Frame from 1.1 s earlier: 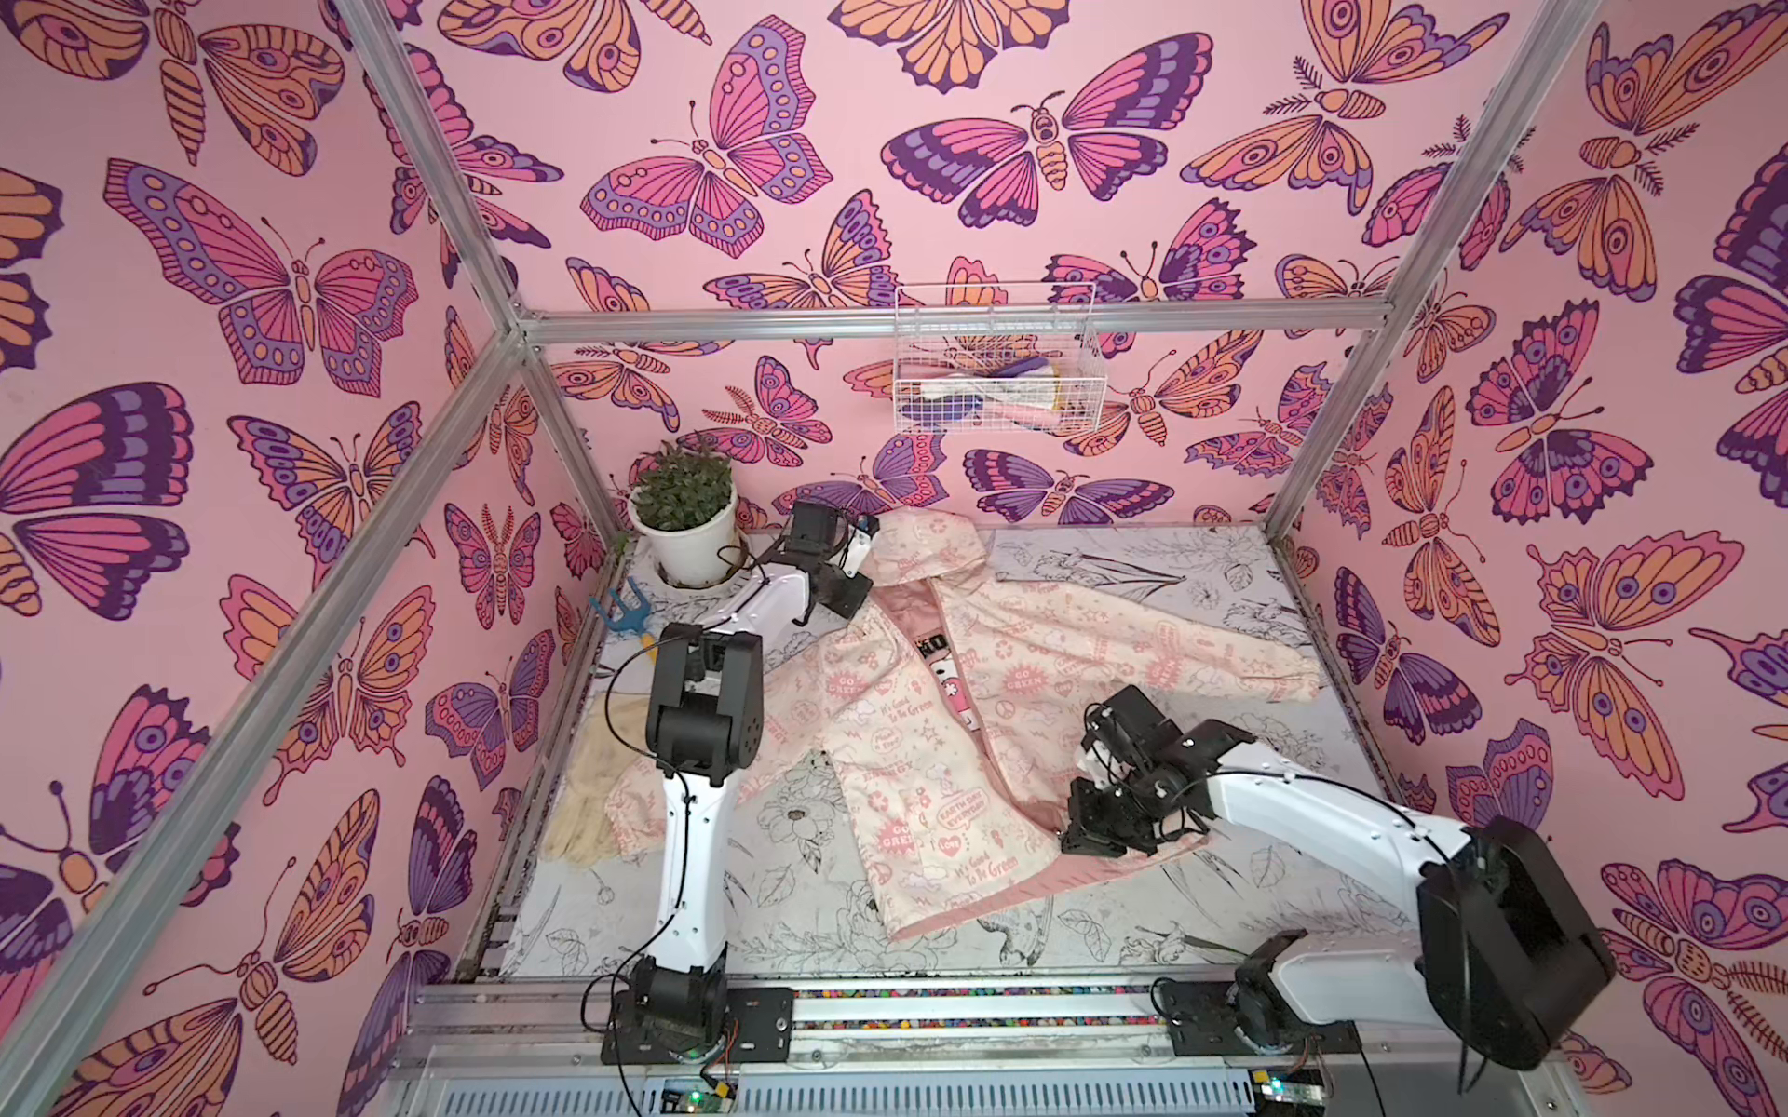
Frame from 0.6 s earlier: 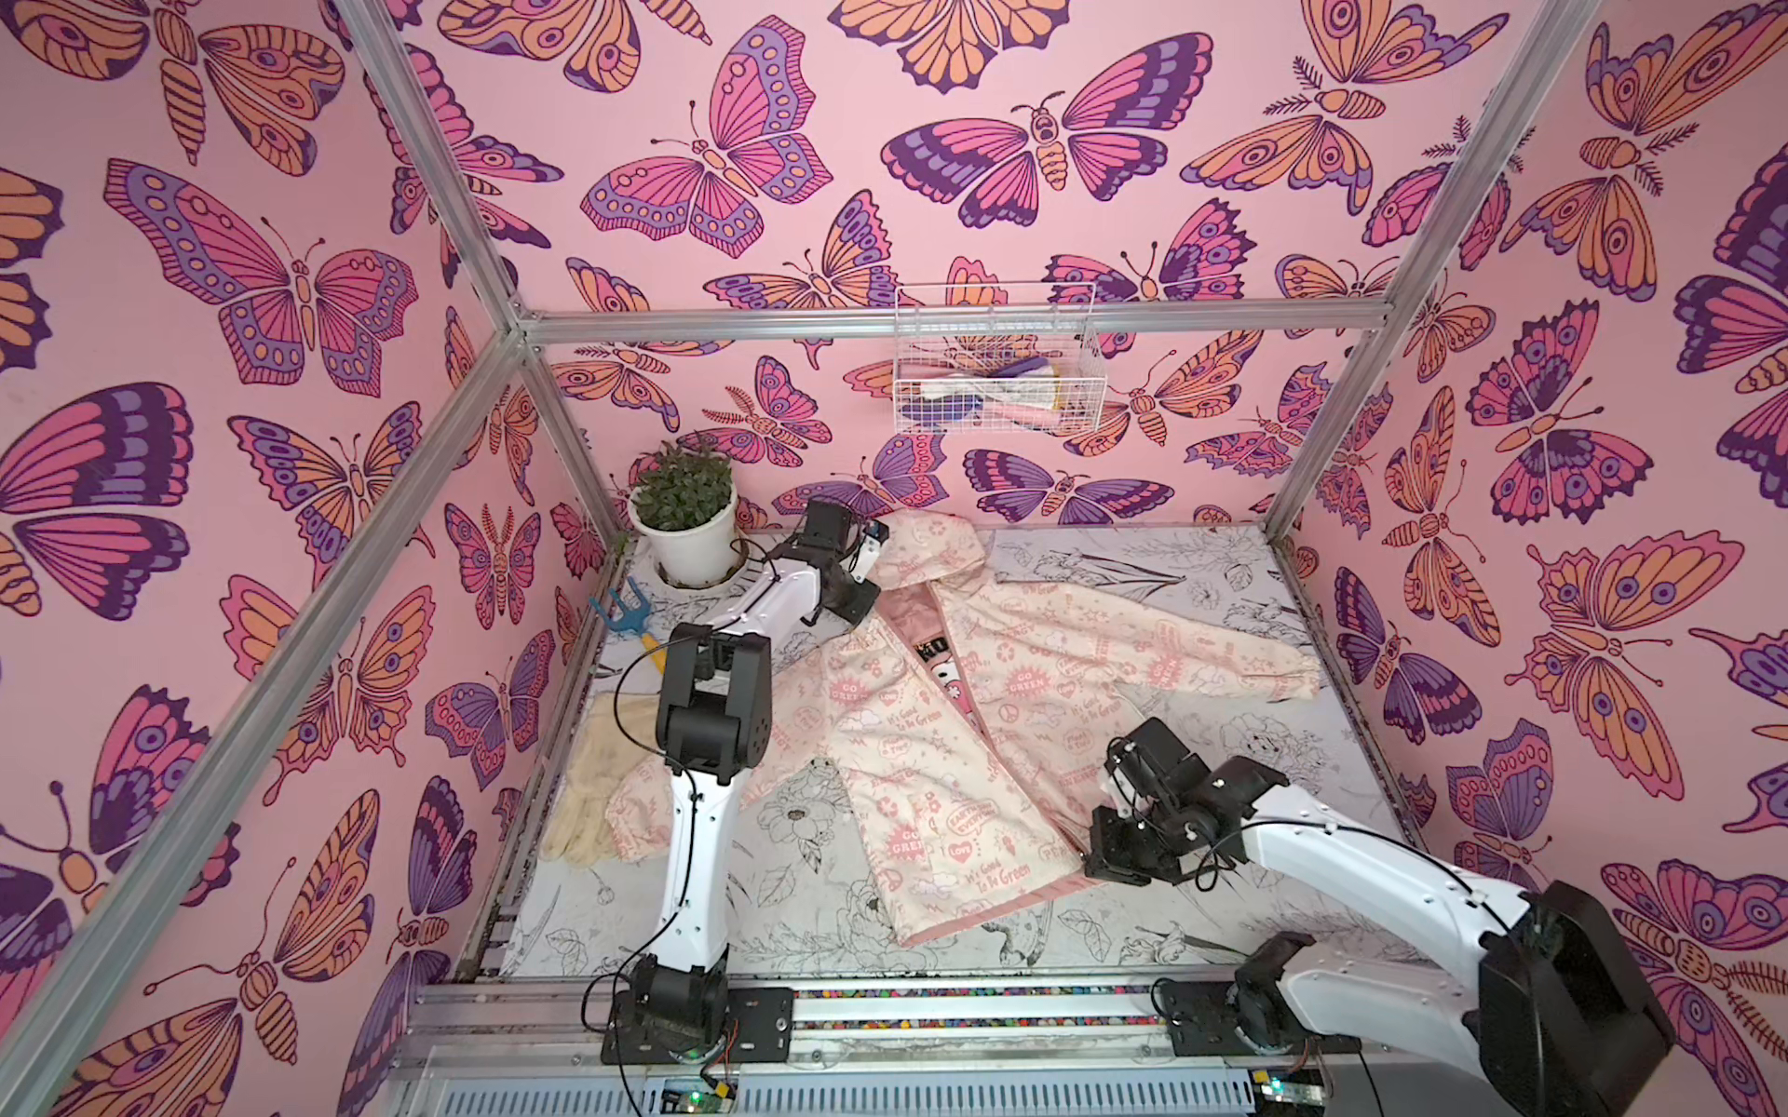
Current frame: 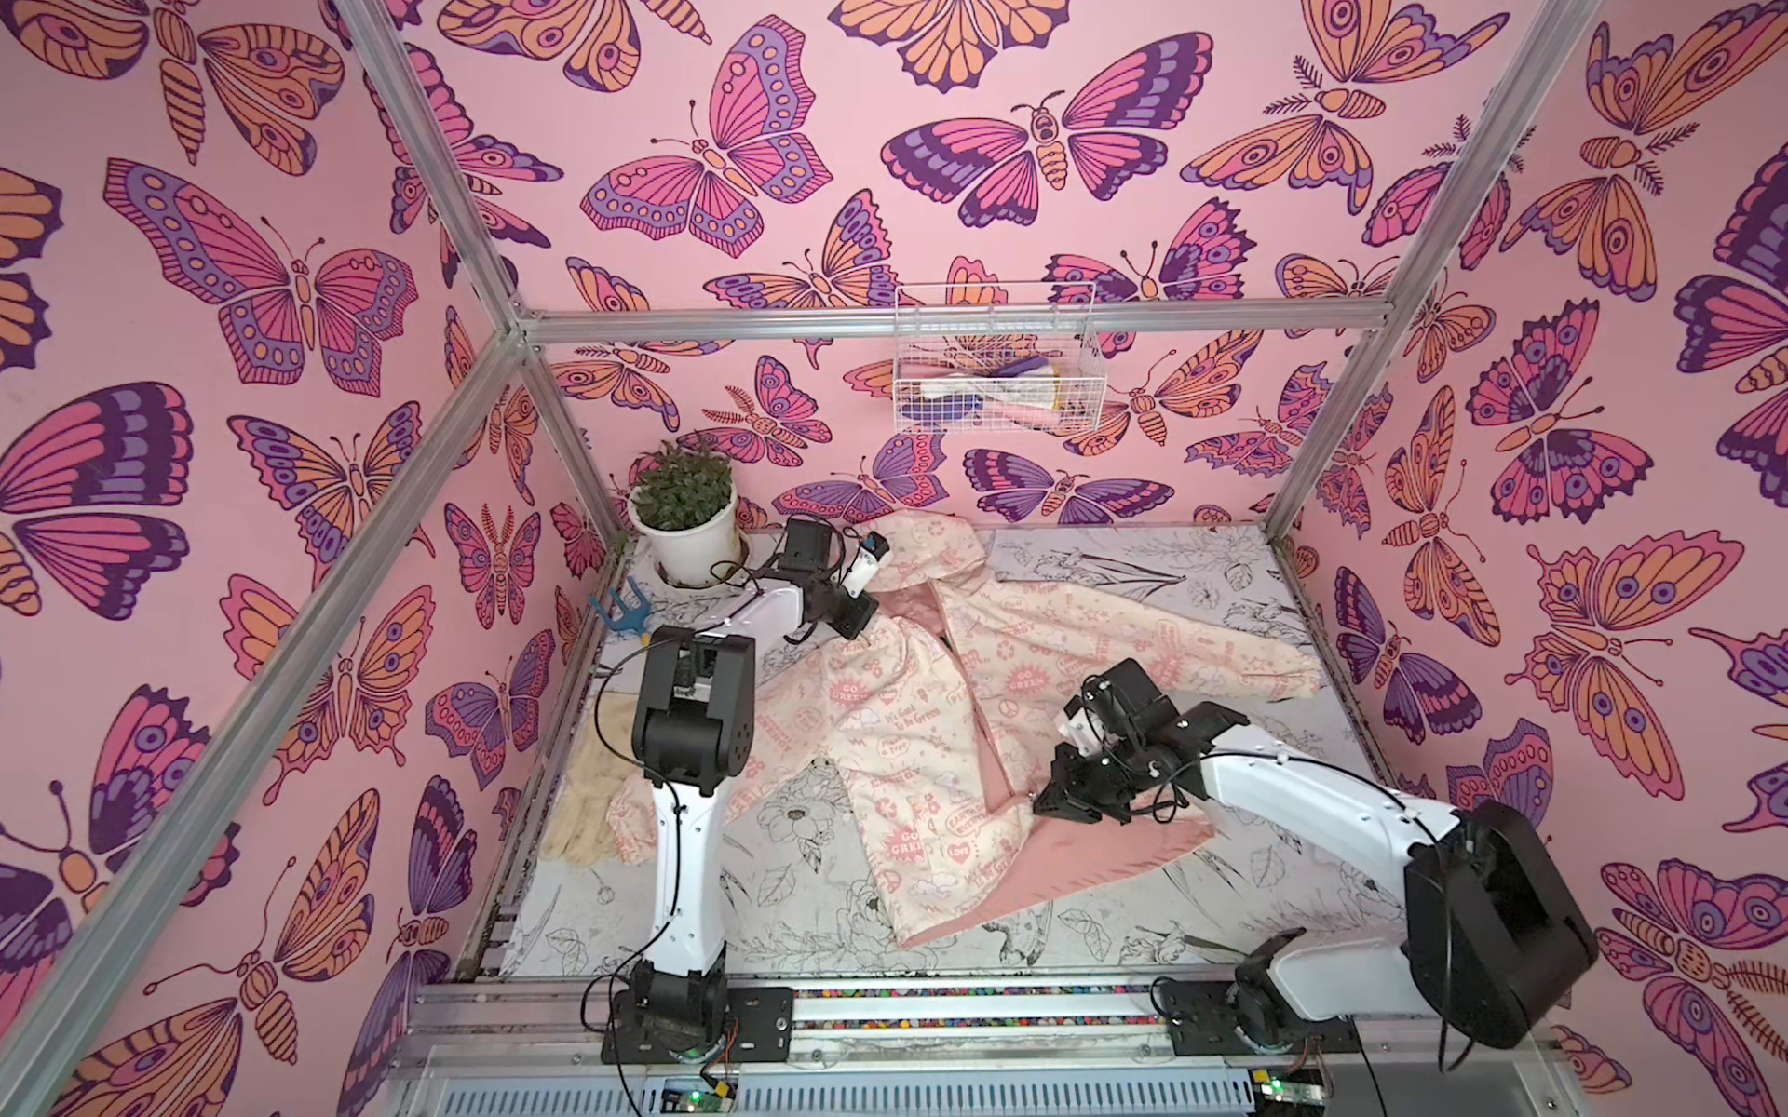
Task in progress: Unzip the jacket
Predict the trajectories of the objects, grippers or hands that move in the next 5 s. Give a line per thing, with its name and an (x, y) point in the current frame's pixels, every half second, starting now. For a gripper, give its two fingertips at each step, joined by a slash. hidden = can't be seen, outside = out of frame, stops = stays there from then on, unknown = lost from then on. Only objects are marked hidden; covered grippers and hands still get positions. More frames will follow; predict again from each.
robot's left gripper: (877, 610)/(877, 610) (844, 598)/(844, 598) (786, 573)/(843, 599) (898, 690)/(937, 738) (838, 707)/(892, 738) (792, 723)/(848, 740) (793, 730)/(844, 745) (801, 729)/(846, 743) (810, 727)/(854, 742) stops
robot's right gripper: (1032, 808)/(1032, 808) (1078, 860)/(1078, 860) (1064, 838)/(1102, 854) (1051, 827)/(1083, 839) (1036, 827)/(1072, 831) (1035, 839)/(1064, 836) (1044, 834)/(1045, 834) (1071, 921)/(1094, 929) (1075, 825)/(1114, 831) (1085, 884)/(1131, 901) (1061, 859)/(1103, 876)

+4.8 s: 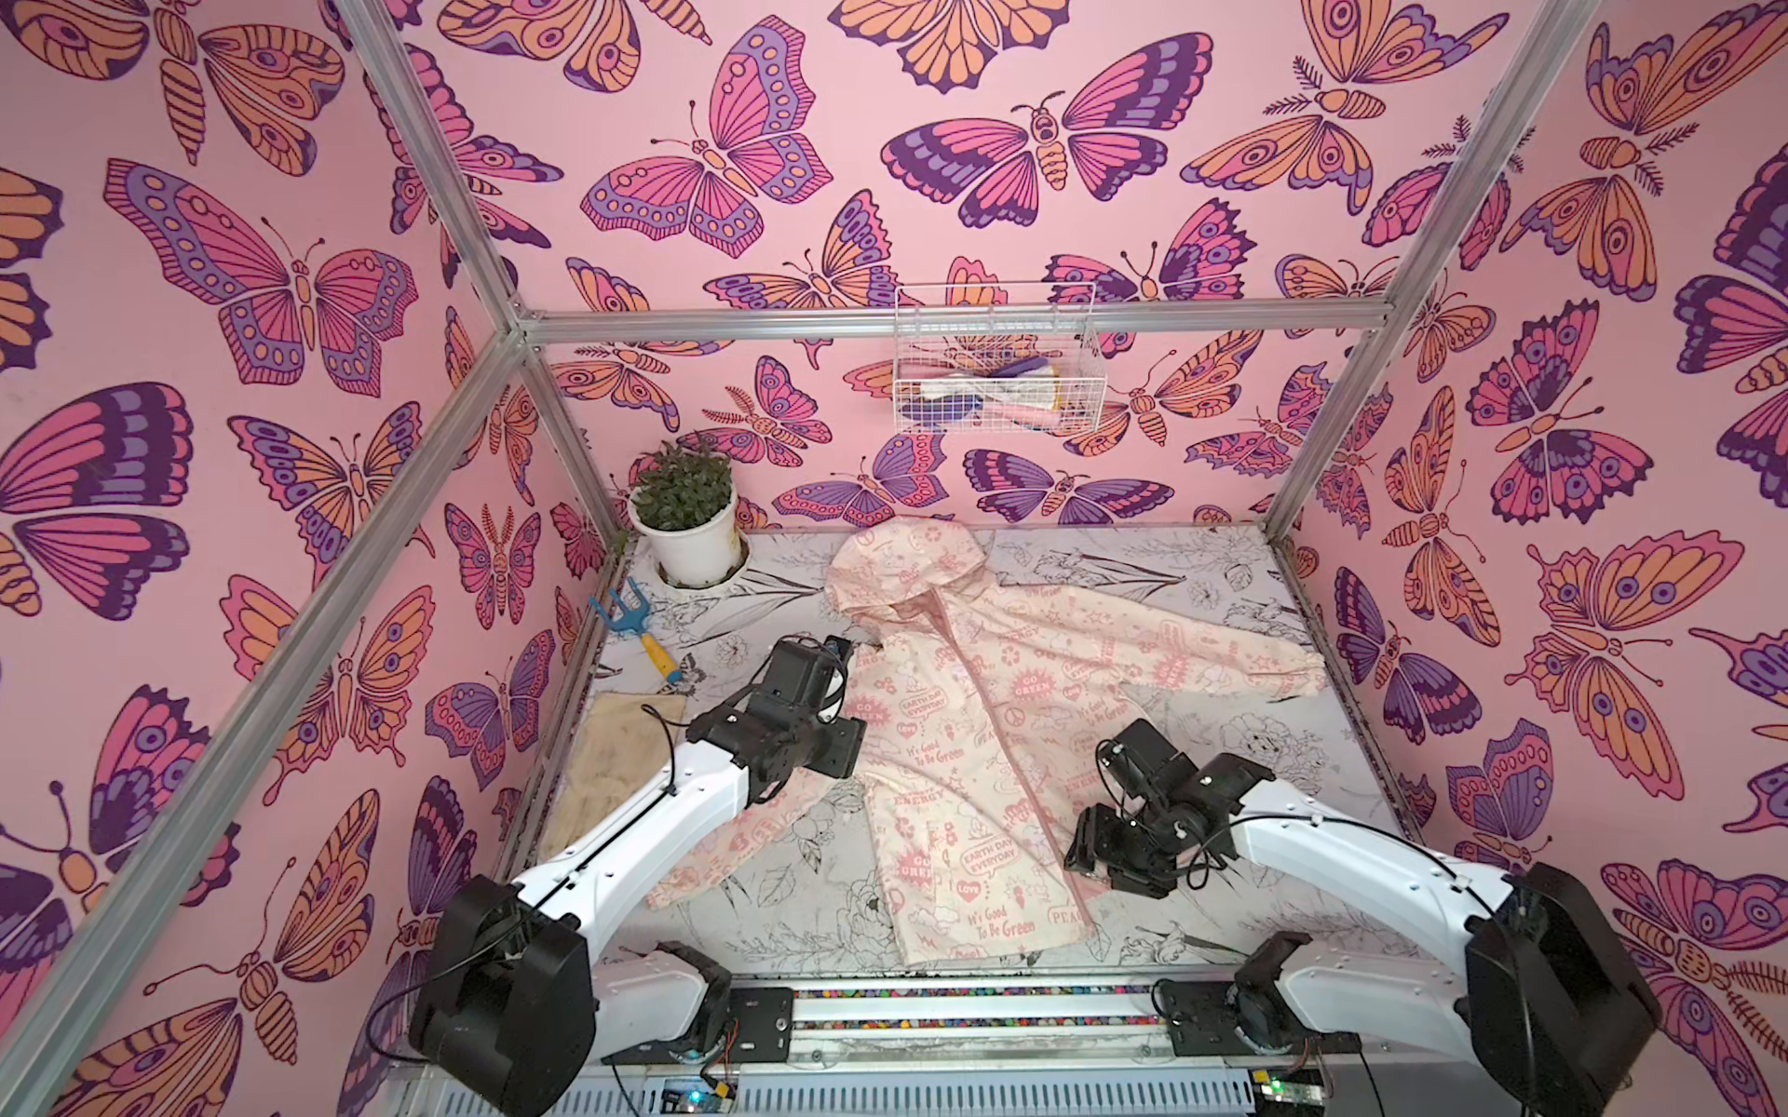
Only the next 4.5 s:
robot's left gripper: (817, 724)/(859, 738) (816, 727)/(859, 742) (815, 728)/(857, 742) (818, 728)/(861, 744) (821, 729)/(863, 745) (814, 727)/(861, 743) (731, 663)/(808, 672) (640, 726)/(717, 704) (648, 755)/(718, 728) (681, 710)/(749, 699)
robot's right gripper: (1061, 863)/(1104, 882) (1060, 850)/(1090, 858) (1086, 887)/(1086, 887) (1095, 903)/(1126, 922) (1119, 891)/(1119, 891) (1106, 912)/(1106, 912) (1142, 765)/(1169, 776) (1196, 704)/(1270, 721) (1165, 676)/(1234, 683) (1164, 675)/(1232, 681)

